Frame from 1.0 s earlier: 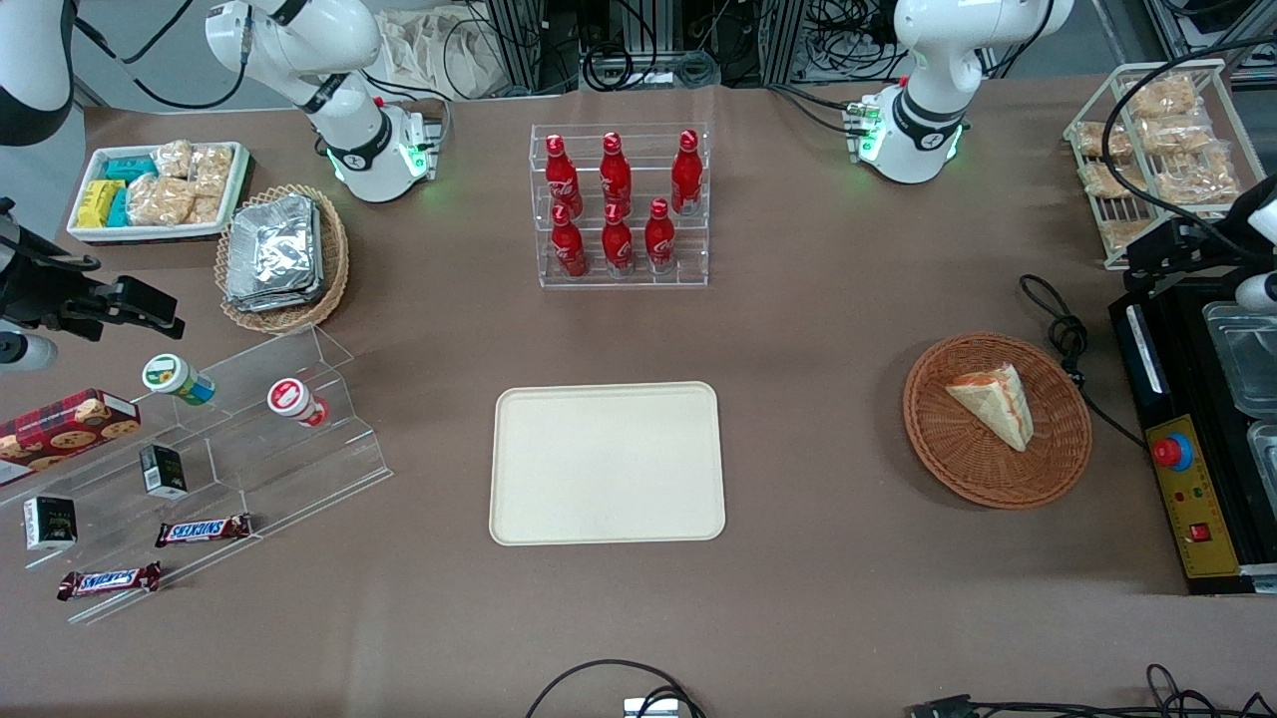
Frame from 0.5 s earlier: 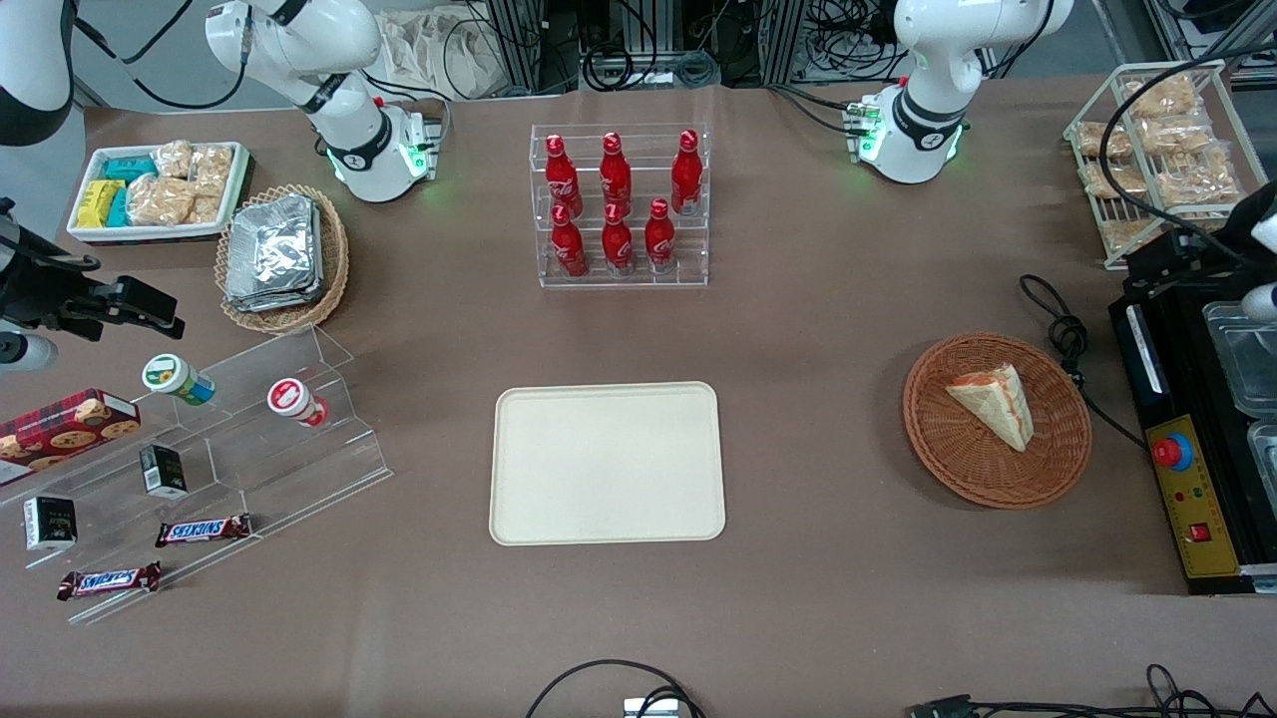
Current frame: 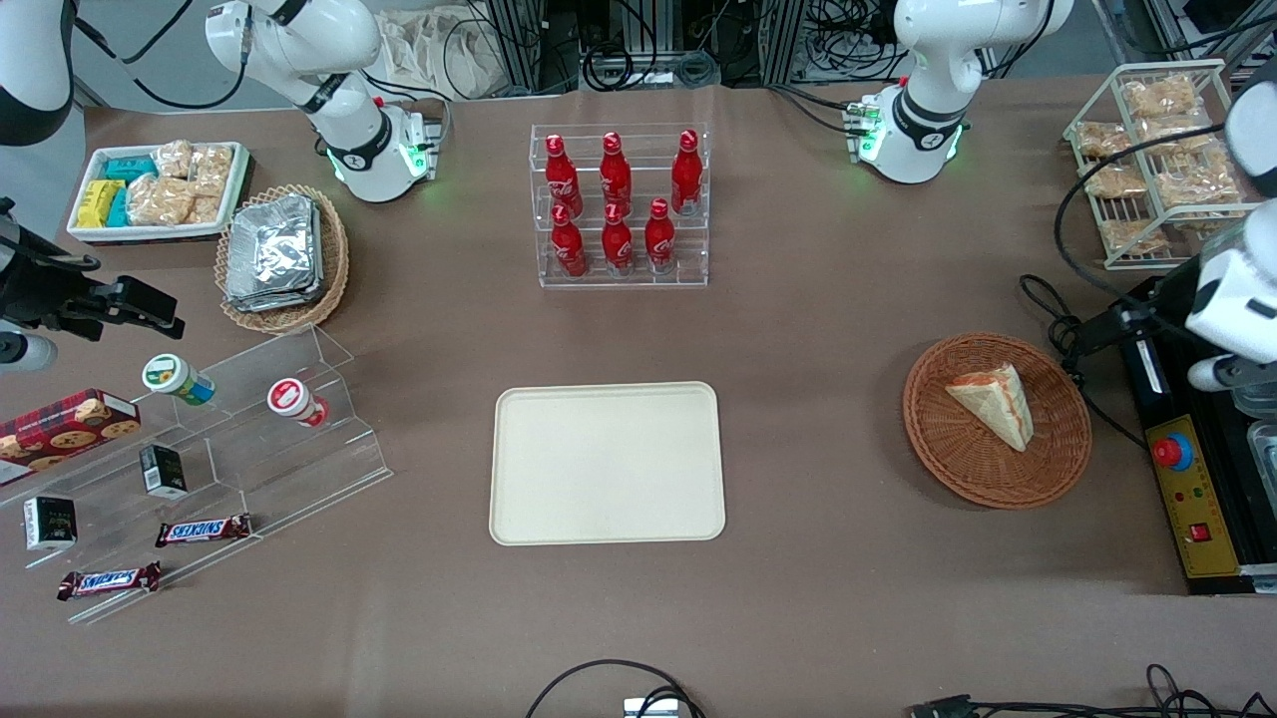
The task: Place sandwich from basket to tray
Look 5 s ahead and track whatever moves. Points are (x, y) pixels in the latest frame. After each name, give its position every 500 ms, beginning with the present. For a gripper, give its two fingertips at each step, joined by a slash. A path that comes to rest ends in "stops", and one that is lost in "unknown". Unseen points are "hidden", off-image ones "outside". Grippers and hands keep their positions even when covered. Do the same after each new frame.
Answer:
triangular sandwich: (996, 403) (996, 403) (996, 403) (996, 403) (996, 403) (996, 407) (1012, 417) (931, 433) (850, 450) (771, 464) (705, 468)
gripper: (1087, 346)/(1161, 332) (1023, 374)/(1079, 352) (1009, 376)/(1056, 353) (994, 389)/(1036, 363) (985, 401)/(1024, 375) (986, 399)/(1006, 386) (1006, 397)/(1020, 394) (979, 394)/(998, 395) (887, 404)/(910, 407) (754, 421)/(776, 424) (696, 433)/(714, 435)

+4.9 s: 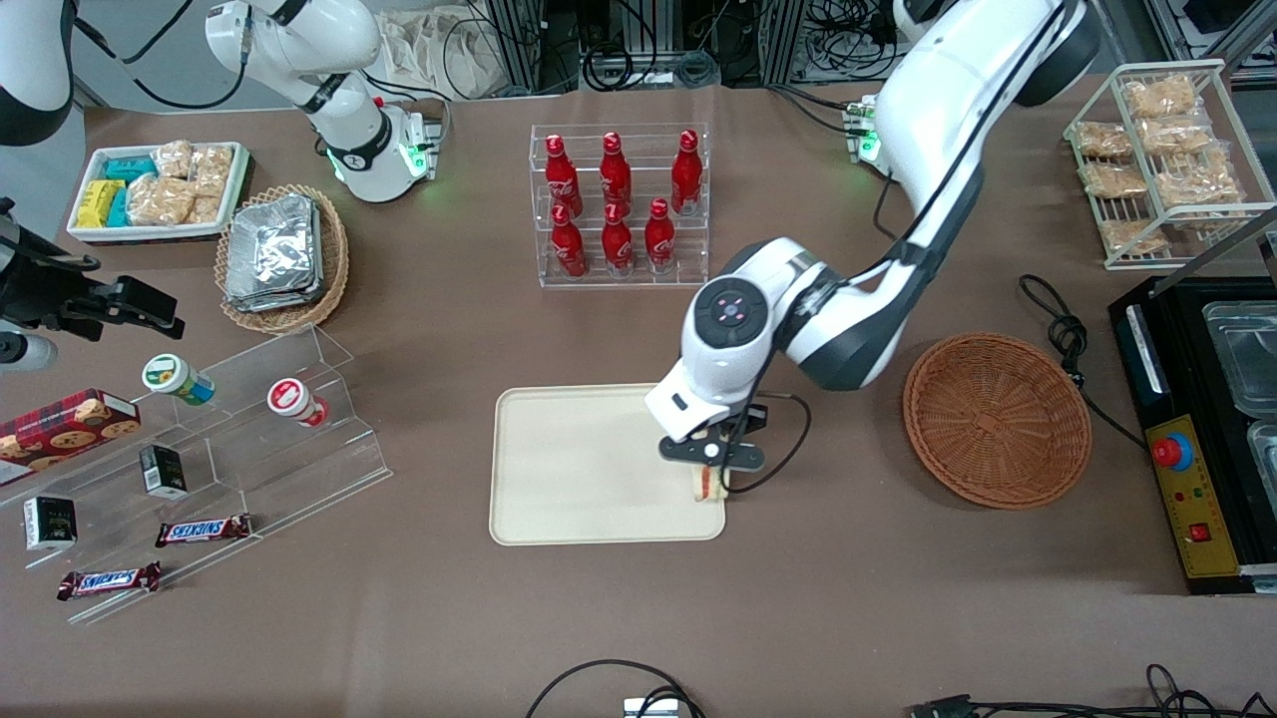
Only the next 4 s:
triangular sandwich: (708, 469) (688, 461) stops
gripper: (702, 431)/(721, 433) (678, 434)/(696, 437) (675, 436)/(694, 439) (666, 432)/(700, 437) (656, 434)/(710, 438) (736, 459)/(800, 449) (912, 476)/(984, 446) (1027, 453)/(1103, 424) (1100, 420)/(1183, 402)

